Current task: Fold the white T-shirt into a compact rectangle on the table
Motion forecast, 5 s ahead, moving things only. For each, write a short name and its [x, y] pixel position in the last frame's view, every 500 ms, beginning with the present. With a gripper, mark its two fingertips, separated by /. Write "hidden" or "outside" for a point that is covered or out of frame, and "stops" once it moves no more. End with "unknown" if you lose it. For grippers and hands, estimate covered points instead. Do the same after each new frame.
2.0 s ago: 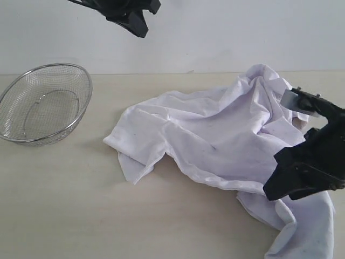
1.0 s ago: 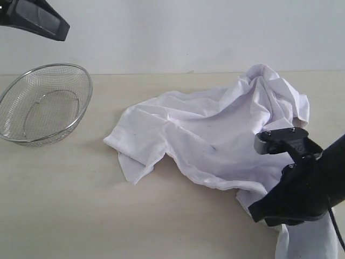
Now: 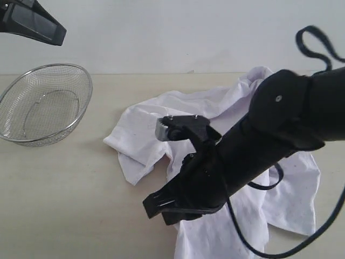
white T-shirt: [223, 155] [219, 160] [218, 161] [218, 161] [218, 161] [218, 161] [218, 161] [226, 166] [229, 167] stops
robot's left gripper: [62, 38]/[64, 38] [59, 39]/[61, 40] [59, 39]/[61, 40] [59, 39]/[61, 40] [59, 39]/[61, 40] [59, 39]/[61, 40] [59, 39]/[61, 40] [59, 39]/[61, 40] [59, 39]/[61, 39] [60, 30]/[62, 30] [60, 32]/[62, 32]
robot's right gripper: [164, 219]/[164, 219] [114, 238]/[142, 227] [214, 170]/[239, 167] [264, 222]/[290, 218] [270, 233]/[298, 230] [273, 241]/[297, 238] [296, 244]/[296, 244] outside outside [311, 220]/[311, 220] [301, 227]/[301, 227]

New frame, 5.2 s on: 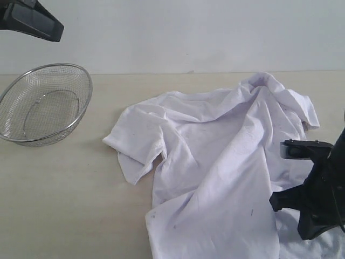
robot's left gripper: [60, 34]/[62, 34] [60, 34]/[62, 34] [60, 36]/[62, 36] [60, 38]/[62, 39] [59, 39]/[61, 39] [60, 38]/[62, 39] [121, 96]/[123, 97] [141, 115]/[142, 115] [131, 129]/[132, 130] [126, 118]/[127, 119] [114, 108]/[115, 109]
robot's right gripper: [302, 235]/[302, 235] [304, 239]/[304, 239] [317, 254]/[317, 254] outside outside [327, 172]/[327, 172] [244, 137]/[244, 137] [241, 139]/[241, 139] stops

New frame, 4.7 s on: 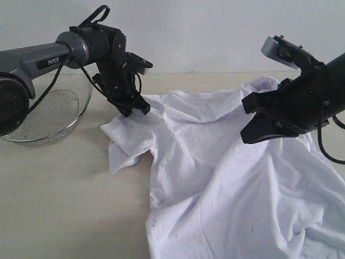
white T-shirt: [233, 169] [233, 169] [233, 169] [233, 169] [233, 169] [233, 169] [233, 169] [233, 169] [230, 170] [227, 171] [225, 172]
robot's left gripper: [127, 114]/[128, 115] [125, 90]/[127, 91] outside outside outside outside stops
robot's right gripper: [242, 138]/[242, 138] [242, 139]/[242, 139] [181, 187]/[199, 180] [167, 173]/[169, 172] [159, 169]/[159, 169] [161, 186]/[161, 186] [154, 192]/[154, 192] [150, 197]/[150, 197] [140, 201]/[140, 201] [121, 203]/[121, 203] [115, 168]/[116, 168]

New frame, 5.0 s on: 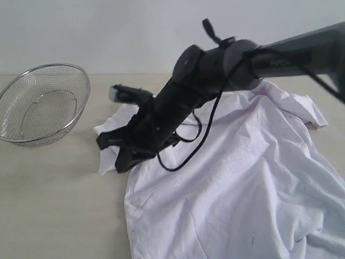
robot's right gripper: [115, 168]/[116, 168] [232, 117]/[232, 117] [267, 61]/[282, 65] [276, 89]/[295, 87] [281, 97]/[290, 96] [287, 77]/[287, 77] [287, 54]/[287, 54] [262, 76]/[286, 75] [286, 79]/[286, 79] [304, 104]/[304, 104] [316, 48]/[316, 48]

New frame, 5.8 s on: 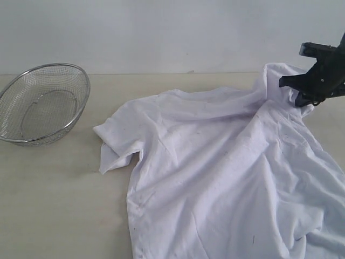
robot's right gripper: [297, 104]/[297, 104] [304, 111]/[304, 111] [331, 117]/[331, 117] [342, 95]/[342, 95] [341, 83]/[341, 83] [327, 90]/[327, 90] [339, 99]/[339, 99] [331, 103]/[331, 103] [332, 99]/[332, 99] [330, 88]/[330, 88] outside

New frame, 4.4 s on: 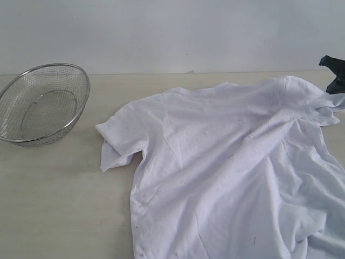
robot's right gripper: [329, 90]/[329, 90] outside [342, 102]/[342, 102] [339, 101]/[339, 101] [333, 105]/[333, 105] outside outside [330, 115]/[330, 115] [332, 90]/[336, 93] outside outside

